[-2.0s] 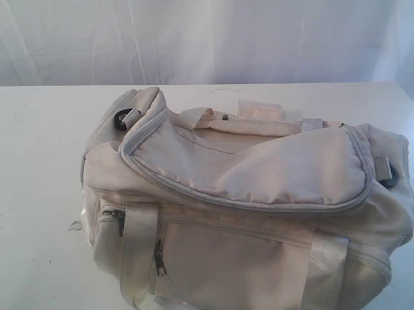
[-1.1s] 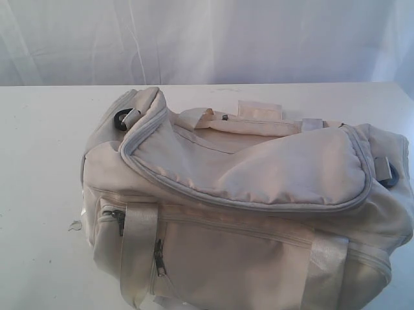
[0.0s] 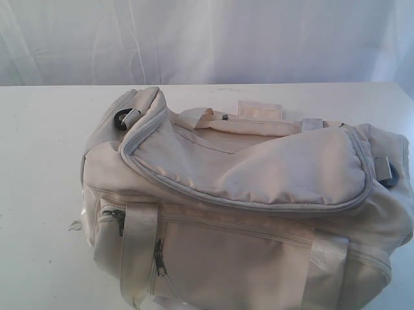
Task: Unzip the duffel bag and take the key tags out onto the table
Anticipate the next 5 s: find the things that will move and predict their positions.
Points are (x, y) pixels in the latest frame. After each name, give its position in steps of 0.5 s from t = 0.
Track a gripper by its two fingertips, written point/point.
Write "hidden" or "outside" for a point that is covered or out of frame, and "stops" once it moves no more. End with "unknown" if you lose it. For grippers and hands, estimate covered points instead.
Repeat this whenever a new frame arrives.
beige duffel bag: (243, 205) (243, 205) (232, 204) (220, 203) (208, 202) (174, 205) (153, 206) (153, 206) (153, 206) (153, 205) (156, 200)
robot's left gripper: outside outside (111, 81)/(112, 81) (113, 107)/(140, 108) (52, 113)/(57, 113) outside/(1, 115) (8, 32)/(36, 21) (207, 103)/(229, 97) (223, 122)/(244, 117) (238, 115)/(240, 114) (235, 74)/(236, 74)
robot's right gripper: outside outside (391, 89)/(391, 89) (334, 126)/(379, 130) (320, 136)/(365, 145) (318, 138)/(362, 146) (316, 137)/(358, 144) (310, 137)/(350, 144) (310, 135)/(349, 142) (310, 134)/(349, 140) (293, 95)/(329, 105)

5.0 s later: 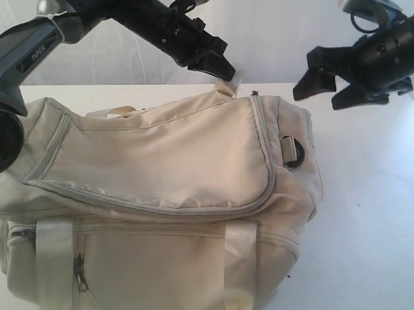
robot's left gripper: (235, 74)/(236, 74) (235, 75)/(236, 75) (235, 75)/(236, 75) (235, 75)/(236, 75) (227, 77)/(229, 77) (232, 84)/(234, 84) (237, 82)/(238, 82) (237, 76)/(239, 76) stops
robot's right gripper: (293, 95)/(329, 105) (254, 57)/(281, 71) (235, 91)/(258, 101) (243, 90)/(248, 92) (247, 85)/(252, 86) (253, 86)/(258, 87) (250, 88)/(259, 90) (242, 94)/(261, 96) (251, 88)/(269, 100) (246, 94)/(254, 101) (255, 87)/(255, 87)

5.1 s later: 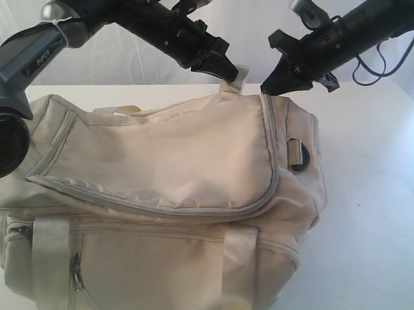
robot's right gripper: (261, 93)/(262, 94) (276, 112)/(295, 117) (252, 107)/(271, 111) (241, 76)/(261, 83) (237, 87)/(264, 91) (240, 99)/(262, 99) (251, 97)/(258, 97) (246, 96)/(263, 96) (258, 91)/(279, 91) (260, 101)/(288, 101) (257, 109)/(287, 110)

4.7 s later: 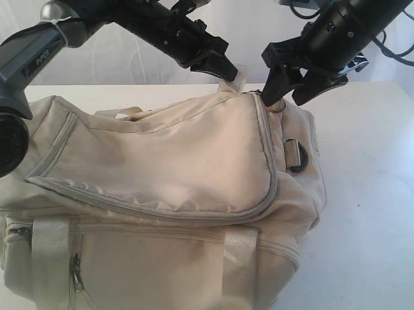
robot's right gripper: (262, 104)/(292, 104) (256, 106)/(282, 108) (262, 105)/(275, 106) (267, 105)/(268, 105) (270, 99)/(270, 99) (276, 109)/(276, 109) (236, 102)/(264, 101) (228, 121)/(256, 119) (248, 124)/(252, 124) (257, 122)/(258, 122) (278, 113)/(278, 113)

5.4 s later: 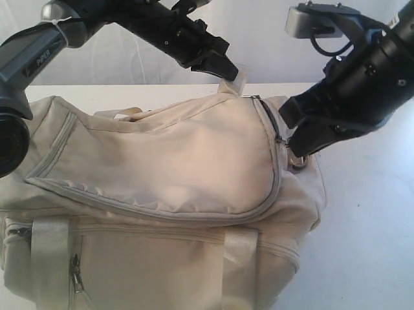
robot's left gripper: (237, 75)/(239, 74) (237, 74)/(239, 74) (237, 74)/(239, 74) (237, 74)/(239, 74) (237, 74)/(239, 73) (237, 74)/(239, 73) (237, 73)/(239, 73) (157, 20)/(180, 14) (48, 94)/(73, 96) (63, 272)/(80, 284) (87, 239)/(104, 263)
robot's right gripper: (293, 150)/(294, 150) (271, 219)/(272, 219) (227, 260)/(228, 260) (145, 264)/(146, 263) (97, 274)/(98, 273) (73, 292)/(97, 279) (145, 246)/(187, 220) (211, 185)/(255, 165) (208, 178)/(247, 148) (199, 179)/(233, 146) (200, 171)/(233, 136)

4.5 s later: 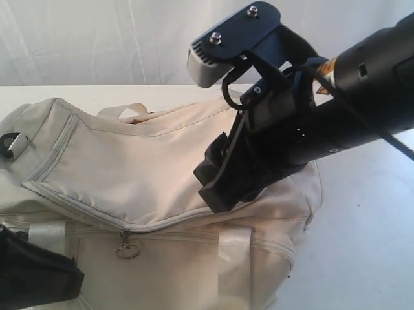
robot's left gripper: (60, 269)/(76, 281) (84, 239)/(102, 262) (102, 236)/(117, 268) (104, 242)/(120, 275) (107, 240)/(122, 278) (106, 235)/(122, 271) (118, 228)/(136, 256) (129, 245)/(139, 262) (104, 257)/(107, 260) (65, 240)/(69, 243) (2, 223)/(5, 226)
robot's right gripper: (199, 179)/(233, 146) (200, 171)/(233, 137) (201, 191)/(222, 146) (170, 244)/(178, 187) (174, 240)/(176, 217) (171, 218)/(171, 217) (170, 210)/(171, 208) (170, 210)/(171, 208) (169, 211)/(170, 209) (170, 212)/(171, 210) (172, 214)/(172, 212)

